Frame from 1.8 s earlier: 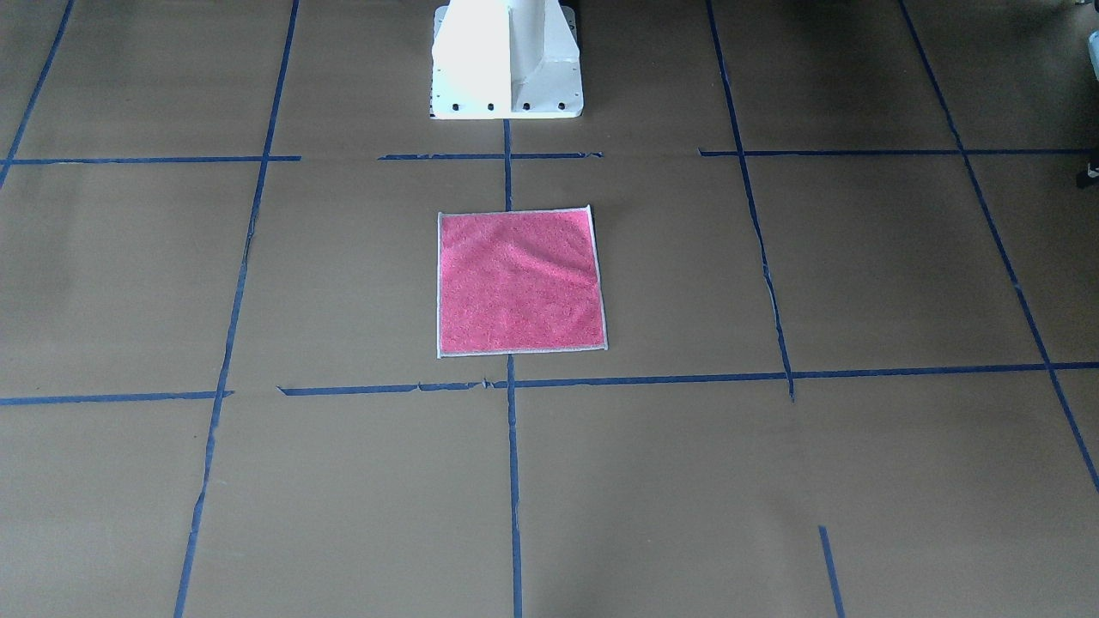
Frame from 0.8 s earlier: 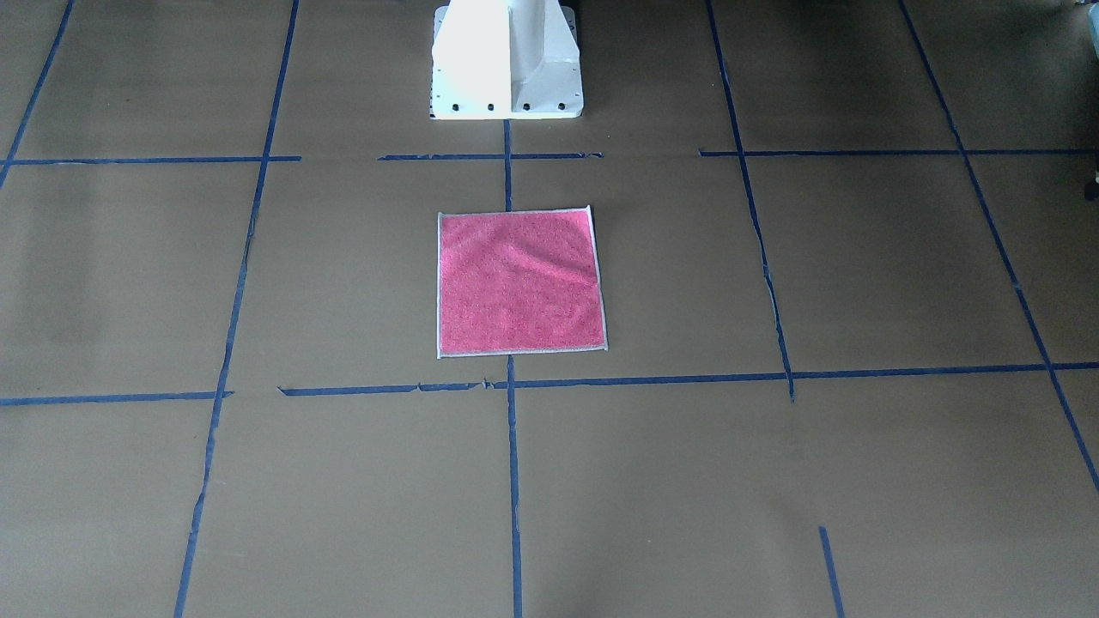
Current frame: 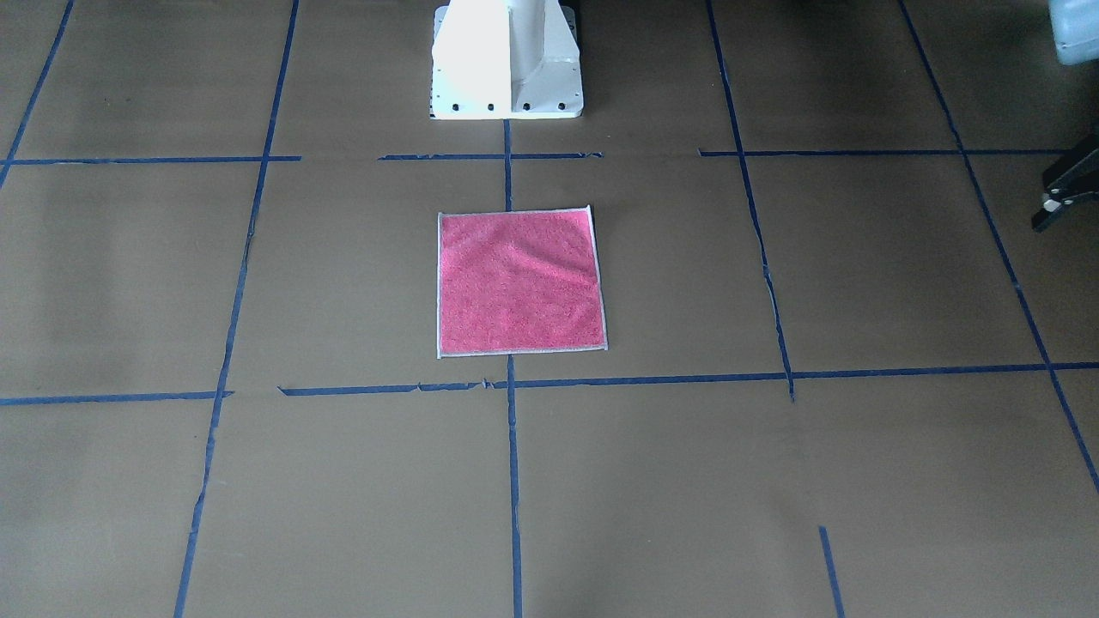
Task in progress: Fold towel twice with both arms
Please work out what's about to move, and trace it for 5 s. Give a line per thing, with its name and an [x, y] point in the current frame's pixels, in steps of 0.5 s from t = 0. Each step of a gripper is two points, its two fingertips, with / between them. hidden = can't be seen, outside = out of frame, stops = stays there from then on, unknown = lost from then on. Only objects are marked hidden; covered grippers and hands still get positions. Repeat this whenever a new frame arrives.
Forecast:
robot's left gripper: outside/[1033, 228] [921, 252]/[852, 234] [743, 223]/[683, 217] [656, 207]/[614, 208] [619, 223]/[586, 227] [608, 216]/[575, 220] [592, 213]/[579, 214] [586, 213]/[585, 213] stops
robot's right gripper: outside [36, 223]/outside [213, 222]/[147, 231] [350, 215]/[303, 212] [409, 201]/[372, 195] [429, 199]/[393, 193] [432, 198]/[395, 193] [434, 197]/[398, 192] [439, 210]/[407, 203] [451, 216]/[421, 210] [456, 223]/[428, 215]

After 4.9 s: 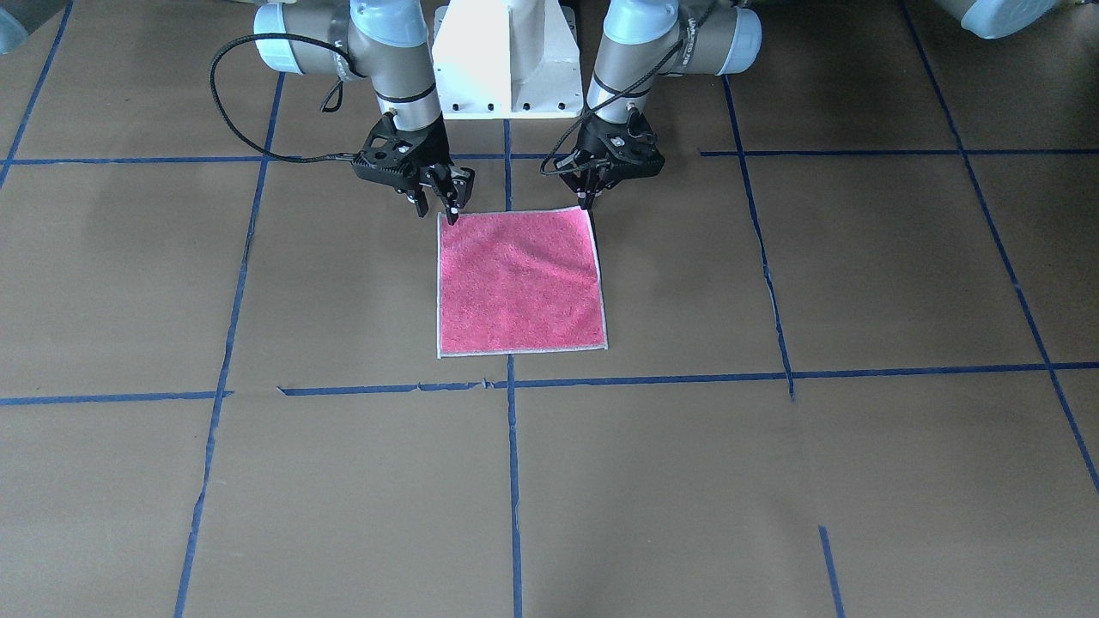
pink and grey towel: [520, 282] [520, 282] [520, 282] [520, 275] [517, 254] [515, 233] [516, 244] [517, 257] [517, 267] stops
robot's left gripper: [584, 210]/[583, 210] [583, 209]/[582, 209] [582, 209]/[582, 209] [582, 208]/[582, 209] [580, 187]/[579, 187] [579, 147]/[578, 147] [585, 175]/[584, 175] [587, 221]/[587, 221] [590, 240]/[590, 240] [601, 271]/[598, 272] [643, 304]/[595, 313]
robot's right gripper: [455, 221]/[426, 214] [457, 223]/[430, 216] [456, 225]/[435, 219] [448, 223]/[448, 223] [446, 197]/[446, 197] [437, 162]/[436, 162] [432, 186]/[432, 186] [435, 229]/[435, 229] [450, 265]/[450, 265] [452, 303]/[437, 297] [453, 340]/[394, 322]

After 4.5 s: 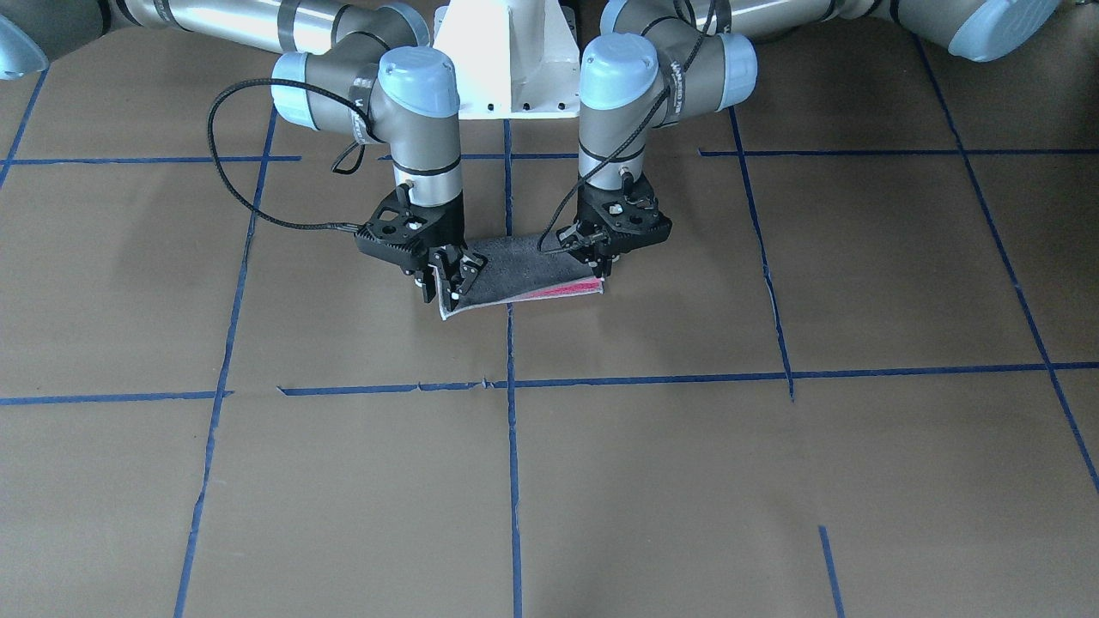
pink and grey towel: [519, 275] [519, 275] [519, 276] [519, 276] [519, 276] [518, 276] [516, 275] [514, 275] [501, 279] [488, 283] [475, 288]
robot's left gripper: [604, 276]/[599, 277] [644, 302]/[593, 312] [635, 280]/[576, 284] [616, 255]/[570, 260] [598, 243]/[567, 247] [599, 241]/[570, 246] [586, 244]/[582, 245] [576, 237]/[574, 237] [528, 231]/[527, 231] [463, 254]/[462, 254] [439, 269]/[437, 269]
robot's right gripper: [452, 307]/[434, 301] [451, 341]/[392, 322] [402, 336]/[336, 327] [307, 322]/[235, 325] [277, 312]/[203, 317] [275, 312]/[202, 317] [274, 313]/[201, 318] [273, 313]/[200, 318] [263, 316]/[189, 320] [251, 318]/[176, 323] [249, 319]/[174, 324]

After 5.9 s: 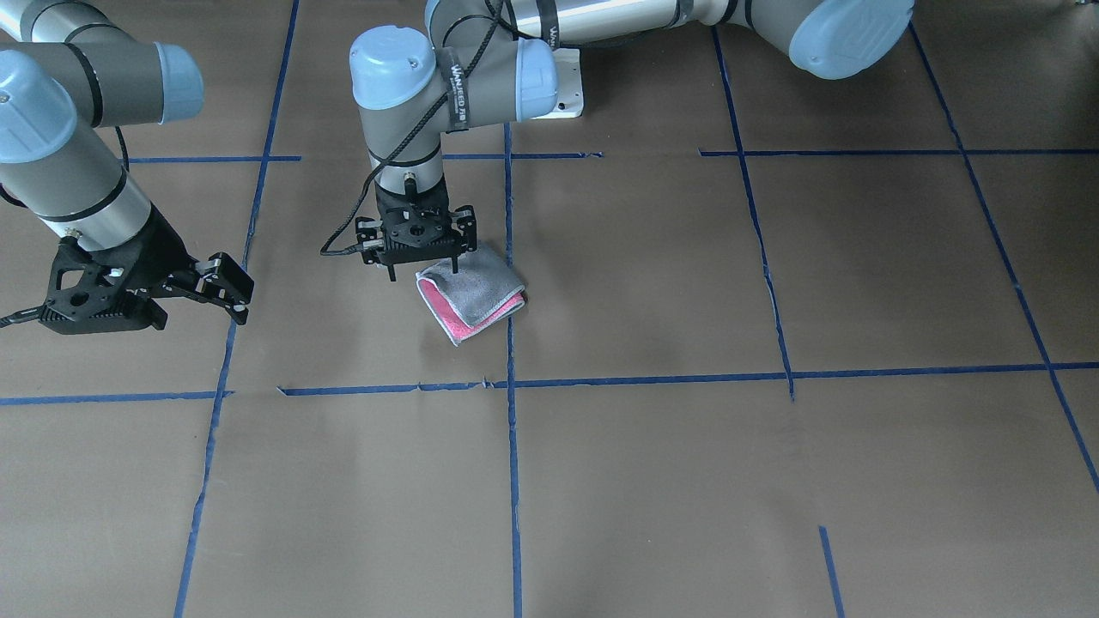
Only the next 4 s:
robot's left gripper: [451, 273]/[398, 279] [552, 266]/[485, 264] [759, 264]/[689, 248] [1029, 264]/[953, 239] outside/[1075, 214] outside outside outside outside
robot's right gripper: [242, 319]/[167, 324] [179, 319]/[101, 329] [10, 298]/outside outside outside outside stops

